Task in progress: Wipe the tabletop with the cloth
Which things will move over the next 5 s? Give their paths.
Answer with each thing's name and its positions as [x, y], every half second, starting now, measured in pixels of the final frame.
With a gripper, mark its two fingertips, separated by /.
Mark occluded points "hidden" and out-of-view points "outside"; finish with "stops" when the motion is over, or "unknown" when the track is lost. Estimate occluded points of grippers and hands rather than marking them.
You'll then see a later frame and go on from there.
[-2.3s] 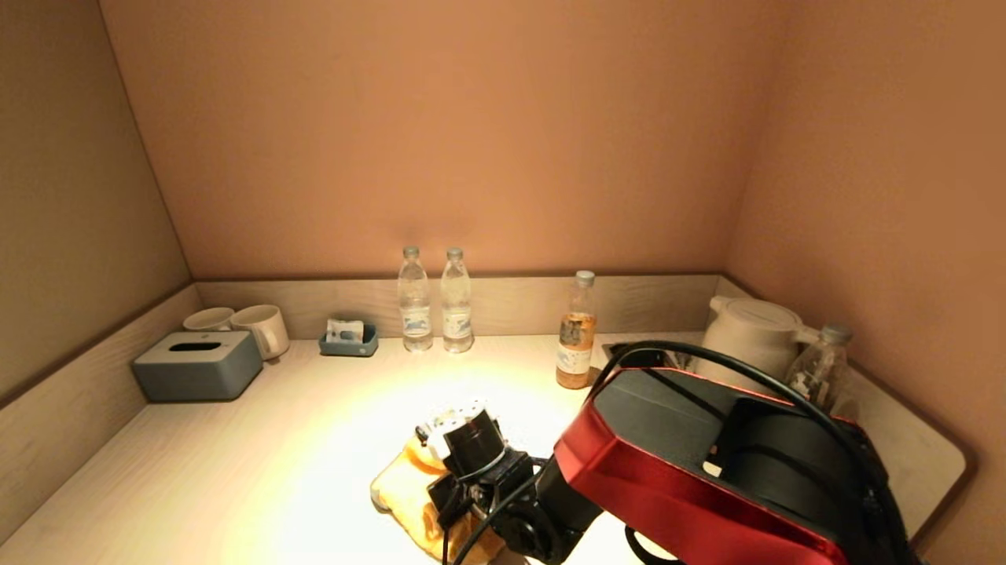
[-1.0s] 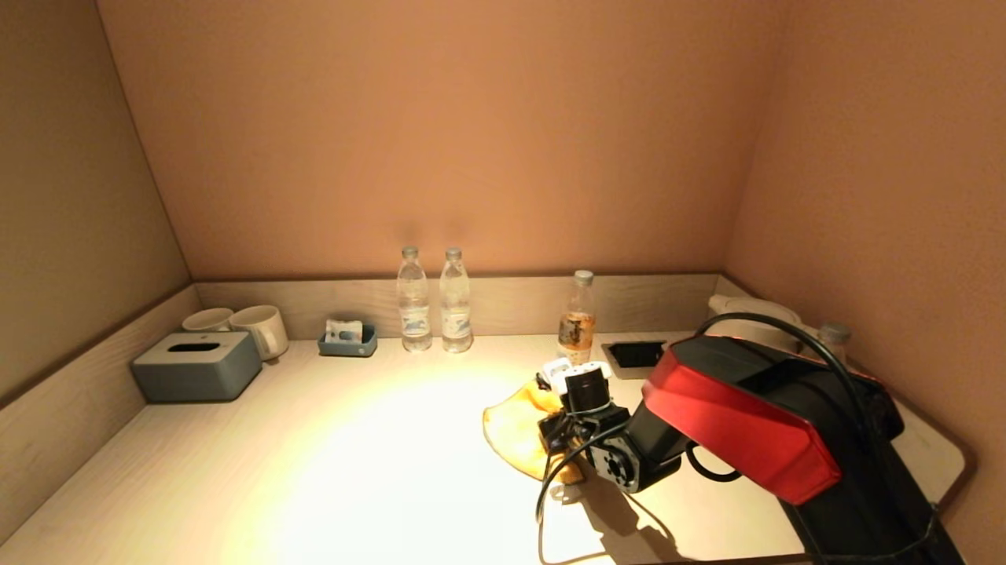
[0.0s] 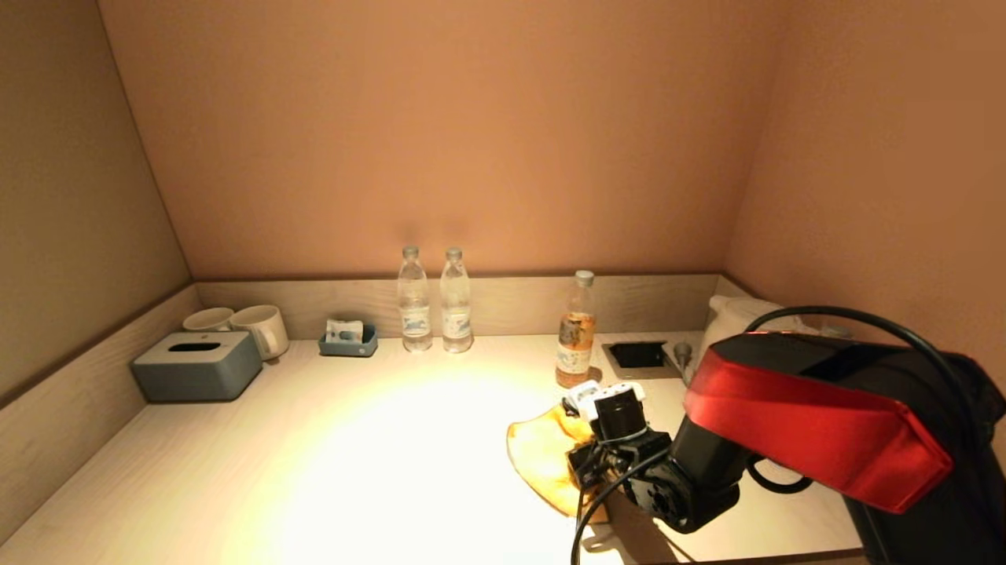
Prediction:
yellow cloth: [561, 458] [499, 477] [461, 463] [481, 440] [525, 417] [596, 410] [668, 403] [724, 400] [722, 416] [717, 430] [705, 440]
robot's right gripper: [584, 444]/[586, 443] [529, 445]/[531, 444] [483, 435]/[484, 434] [502, 402]/[504, 401] [540, 392]/[541, 391] [598, 372]/[600, 371] [663, 348]/[665, 347] [730, 367]/[732, 367] [735, 382]/[737, 382] [719, 392]/[722, 392] [708, 401]/[711, 400]

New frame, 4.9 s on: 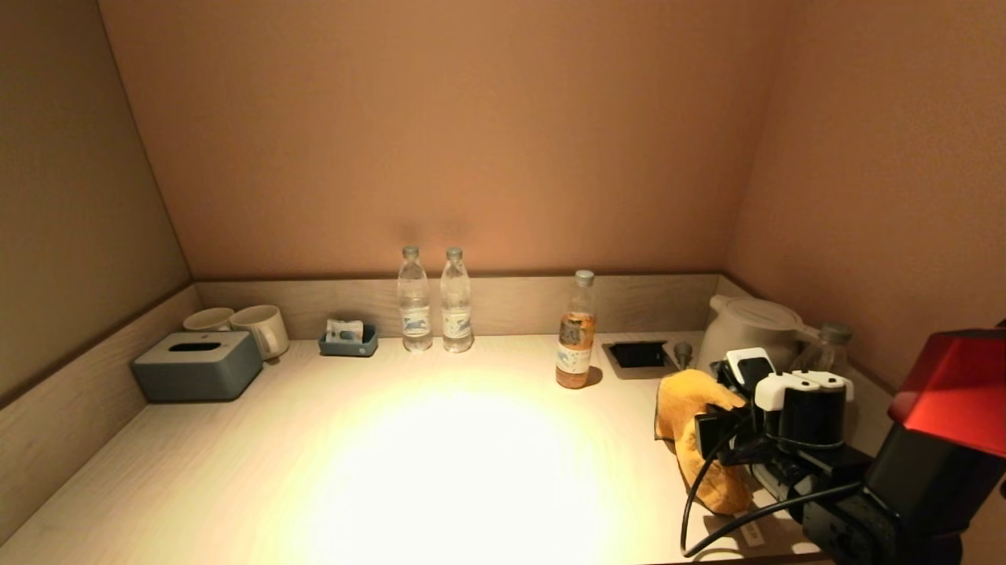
yellow cloth: [706, 438] [702, 446] [698, 455] stops
robot's right gripper: [709, 399]/[711, 399] [707, 404]/[709, 404] [700, 414]/[722, 411] [688, 412]/[743, 407] [696, 394]/[768, 388] [703, 371]/[788, 362] [735, 340]/[838, 327] [814, 301]/[903, 293] [978, 276]/[979, 276] outside outside

